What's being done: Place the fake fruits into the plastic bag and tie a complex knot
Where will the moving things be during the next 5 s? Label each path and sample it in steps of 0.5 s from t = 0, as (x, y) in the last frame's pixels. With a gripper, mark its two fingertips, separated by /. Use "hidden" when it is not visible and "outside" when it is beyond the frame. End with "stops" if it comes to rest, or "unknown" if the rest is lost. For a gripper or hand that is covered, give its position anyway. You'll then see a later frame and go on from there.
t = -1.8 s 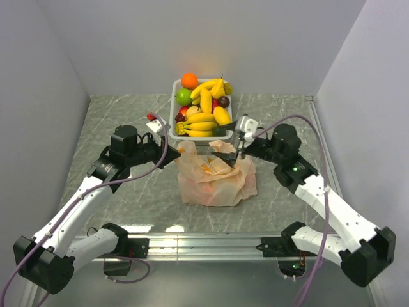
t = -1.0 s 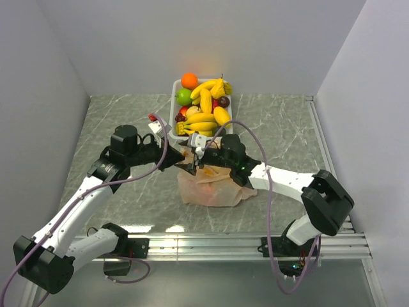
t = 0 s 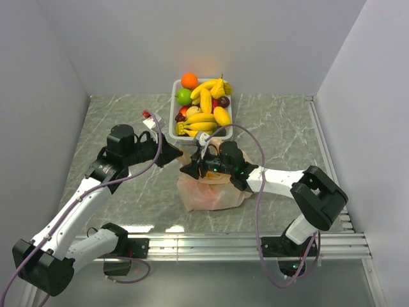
robot's left gripper: (182, 152)/(182, 152) (179, 146)/(184, 150) (167, 156)/(178, 161) (183, 156)/(188, 162) (186, 158)/(189, 164) (193, 162)/(193, 163) (194, 161)/(194, 161) (193, 161)/(193, 161) (193, 155)/(193, 155) stops
robot's right gripper: (181, 169)/(184, 162) (184, 172)/(184, 172) (188, 170)/(188, 170) (188, 170)/(188, 170) (187, 167)/(187, 167) (188, 168)/(188, 168) (191, 177)/(196, 162) (220, 164)/(226, 144) (233, 160)/(248, 149) (224, 160)/(238, 147) (225, 165)/(239, 151)

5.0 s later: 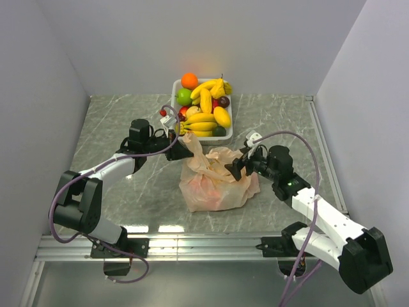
robot's left gripper: (193, 155)/(193, 155) (194, 154)/(194, 154) (193, 155)/(193, 155) (205, 167)/(205, 167) (211, 165)/(211, 165) (215, 165)/(215, 165) (217, 167)/(216, 168) (196, 123)/(198, 134) (219, 127)/(220, 137) (219, 136)/(219, 141) (217, 137)/(217, 137)
robot's right gripper: (225, 165)/(239, 150) (225, 165)/(240, 151) (228, 156)/(228, 156) (219, 167)/(219, 167) (219, 171)/(219, 171) (216, 177)/(218, 166) (216, 170)/(216, 170) (217, 172)/(217, 172) (218, 173)/(218, 173) (218, 173)/(218, 173) (219, 170)/(219, 170)

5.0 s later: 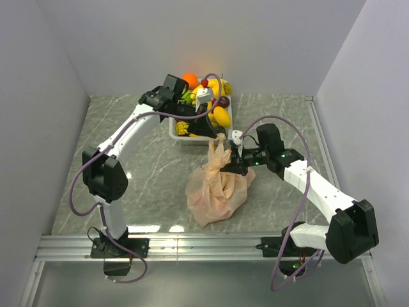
translucent orange plastic bag: (218, 186) (224, 177) (226, 177) (227, 177) (230, 179) (234, 179) (235, 180) (233, 183) (229, 187) (227, 190) (225, 193)
robot's left gripper: (216, 136)/(216, 136) (210, 158)/(210, 158) (226, 176)/(226, 176) (225, 166)/(225, 166) (231, 166)/(231, 166) (235, 163)/(235, 163) (235, 167)/(235, 167) (239, 166)/(239, 166) (239, 169)/(239, 169) (238, 176)/(238, 176) (238, 178)/(238, 178)
robot's right gripper: (220, 169)/(220, 169) (226, 155)/(226, 155) (228, 157)/(228, 157) (227, 159)/(227, 159) (222, 165)/(223, 164) (243, 162)/(252, 155) (255, 154)/(259, 153) (236, 171)/(241, 166) (225, 173)/(229, 170) (238, 173)/(244, 168) (233, 172)/(233, 172)

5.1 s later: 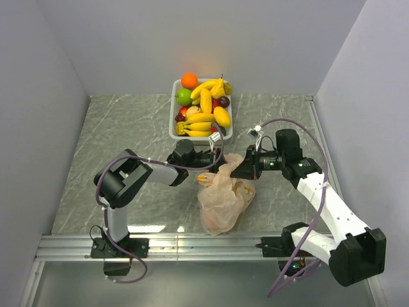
translucent orange plastic bag: (225, 193) (226, 193) (226, 193) (227, 186) (228, 186) (228, 186) stops
robot's left gripper: (239, 178)/(239, 178) (237, 181)/(237, 181) (240, 185)/(240, 185) (240, 165)/(240, 165) (242, 164)/(242, 164) (243, 167)/(243, 167) (246, 173)/(246, 173) (245, 180)/(245, 180) stops
robot's right gripper: (230, 174)/(230, 174) (234, 176)/(237, 173) (230, 174)/(236, 169) (224, 160)/(231, 154) (244, 161)/(254, 154) (239, 170)/(247, 168) (226, 167)/(233, 166) (225, 168)/(230, 166) (225, 170)/(232, 165) (243, 172)/(247, 171) (234, 166)/(235, 166)

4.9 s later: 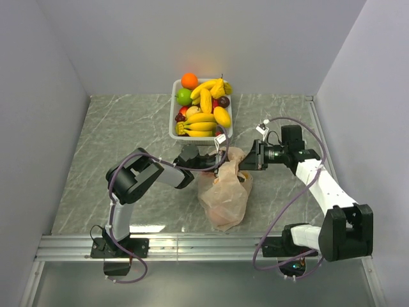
robot's left gripper: (244, 180)/(244, 180) (243, 180)/(243, 180) (246, 181)/(246, 181) (247, 181)/(247, 181) (247, 182)/(247, 182) (239, 177)/(239, 178) (208, 165)/(209, 170) (216, 173)/(217, 183) (221, 169)/(223, 182) (222, 172)/(223, 183) (210, 170)/(210, 170)
robot's right gripper: (236, 167)/(237, 167) (229, 161)/(234, 161) (245, 174)/(249, 172) (242, 179)/(245, 175) (241, 174)/(242, 173) (242, 172)/(242, 172) (239, 168)/(239, 168) (238, 167)/(238, 167) (234, 169)/(234, 169) (234, 170)/(234, 170) (243, 169)/(243, 169)

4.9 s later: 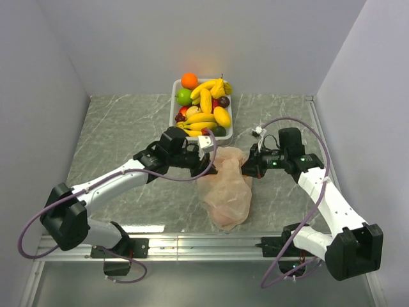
robot's left gripper: (217, 171)/(217, 171) (195, 171)/(195, 171) (185, 172)/(185, 172) (188, 148)/(197, 167) (185, 152)/(196, 167) (184, 151)/(195, 168) (183, 161)/(186, 184) (200, 165)/(201, 182) (205, 166)/(205, 178) (209, 165)/(209, 171) (208, 163)/(208, 163)
robot's right gripper: (237, 171)/(237, 171) (255, 172)/(255, 172) (264, 173)/(264, 173) (259, 177)/(268, 164) (258, 186)/(267, 174) (257, 183)/(263, 177) (258, 187)/(266, 178) (258, 189)/(266, 181) (262, 189)/(267, 184) (262, 185)/(265, 182) (266, 178)/(266, 178)

